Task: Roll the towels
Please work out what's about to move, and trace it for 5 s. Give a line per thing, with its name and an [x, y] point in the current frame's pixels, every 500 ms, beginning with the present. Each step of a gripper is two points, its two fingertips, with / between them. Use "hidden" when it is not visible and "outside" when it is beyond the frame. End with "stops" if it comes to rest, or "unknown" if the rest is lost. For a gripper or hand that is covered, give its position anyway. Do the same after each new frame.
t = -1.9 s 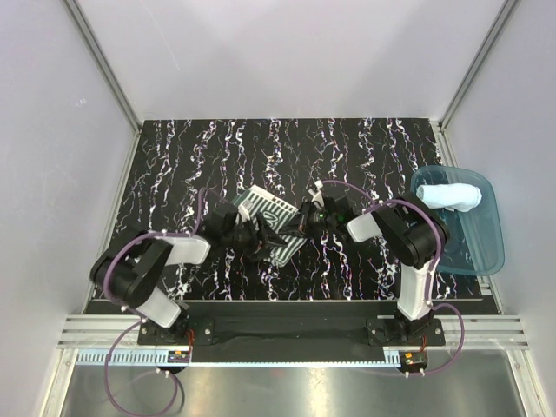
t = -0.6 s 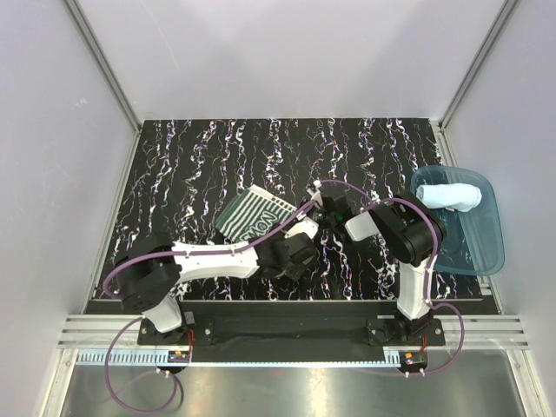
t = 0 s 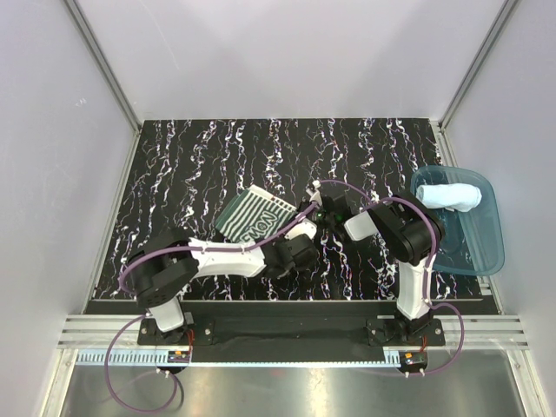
green and white striped towel: [262, 225] [266, 223] [273, 224] [271, 225] [268, 226] [267, 224] [266, 225] [265, 226] [266, 227] [268, 229] [276, 229]
robot's left gripper: [280, 255]/[282, 256] [279, 253]/[281, 254] [284, 254]/[286, 255] [281, 254]/[283, 253] [281, 254]/[282, 253] [280, 253]/[281, 251] [260, 246]/[276, 241] [268, 240]/[289, 250] [271, 247]/[291, 258] [279, 253]/[283, 255] [285, 251]/[289, 254]
robot's right gripper: [279, 231]/[279, 231] [275, 222]/[285, 228] [309, 201]/[327, 207] [308, 232]/[326, 238] [287, 231]/[303, 237] [285, 230]/[286, 230] [286, 230]/[288, 231] [289, 233]/[291, 234] [290, 236]/[292, 237] [290, 237]/[292, 238] [305, 227]/[327, 236]

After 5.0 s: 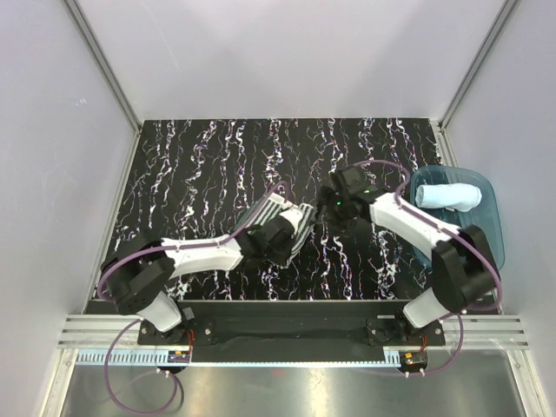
robot's left gripper: [285, 252]/[289, 254] [284, 252]/[287, 252] [284, 253]/[288, 252] [281, 254]/[286, 250] [270, 251]/[283, 245] [266, 239]/[287, 245] [279, 247]/[299, 259] [278, 250]/[291, 258] [275, 250]/[285, 256] [269, 248]/[279, 251] [273, 250]/[281, 249]
robot's right gripper: [309, 224]/[331, 233] [312, 218]/[331, 227] [292, 230]/[309, 240] [289, 232]/[301, 239] [289, 231]/[294, 234] [293, 235]/[299, 237] [293, 235]/[299, 237] [293, 236]/[299, 238] [298, 226]/[319, 233] [319, 219]/[340, 228] [298, 225]/[318, 233]

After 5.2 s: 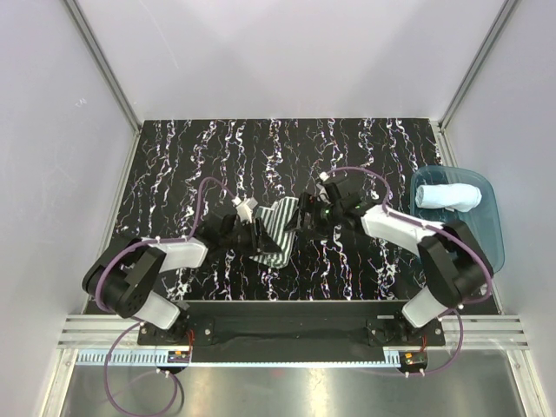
robot's left gripper: [274, 251]/[281, 250] [271, 252]/[277, 250] [263, 253]/[277, 249] [251, 247]/[277, 250] [264, 248]/[291, 260] [265, 253]/[286, 264] [271, 257]/[279, 261] [269, 253]/[276, 254] [270, 255]/[276, 255] [268, 255]/[273, 254] [265, 255]/[268, 252]
robot's right gripper: [286, 230]/[306, 236] [276, 228]/[292, 233] [279, 231]/[283, 232] [280, 231]/[285, 233] [281, 234]/[286, 235] [282, 235]/[287, 236] [278, 237]/[302, 241] [294, 210]/[318, 218] [279, 222]/[298, 230] [271, 220]/[287, 230] [266, 228]/[280, 236]

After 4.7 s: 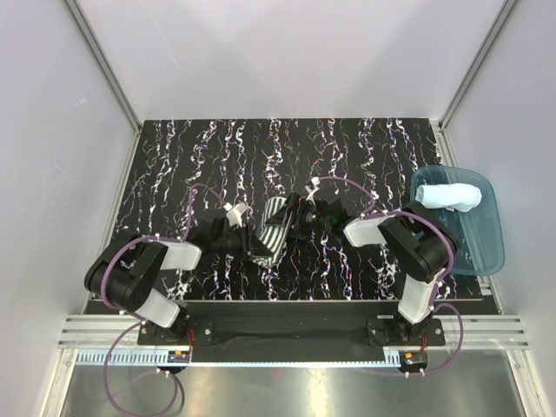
green and white striped towel: [273, 231] [270, 231] [270, 230] [271, 213] [335, 171] [430, 176] [450, 204] [453, 205] [453, 212] [452, 218] [452, 219]
robot's left gripper: [267, 255]/[272, 254] [265, 255]/[268, 252] [264, 255]/[268, 251] [253, 256]/[269, 248] [230, 239]/[252, 237] [226, 239]/[249, 239] stops
robot's right gripper: [267, 223]/[283, 232] [265, 228]/[279, 236] [263, 232]/[271, 237] [259, 230]/[262, 232] [327, 166]/[330, 168] [439, 179]/[441, 183] [459, 198]/[458, 202] [452, 204]/[451, 208] [452, 206]/[452, 221] [452, 209]/[455, 236] [458, 202]/[463, 230]

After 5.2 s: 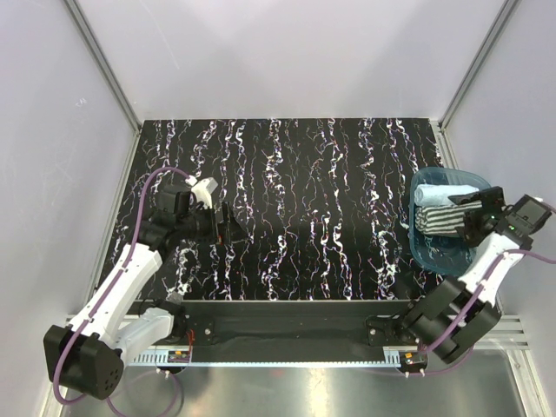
robot's left gripper: [225, 236]/[247, 236] [223, 234]/[245, 233] [217, 232]/[241, 231] [215, 232]/[239, 230] [213, 233]/[238, 231] [211, 233]/[237, 230] [204, 223]/[229, 223] [177, 205]/[208, 207] [167, 205]/[196, 202] stops
robot's right gripper: [451, 198]/[457, 225] [375, 153]/[390, 177] [250, 156]/[275, 175] [220, 167]/[243, 187] [205, 169]/[225, 191] [206, 149]/[222, 178] [236, 144]/[254, 167] [310, 175]/[337, 179] [358, 180]/[388, 184] [369, 193]/[396, 200] [392, 191]/[420, 201]

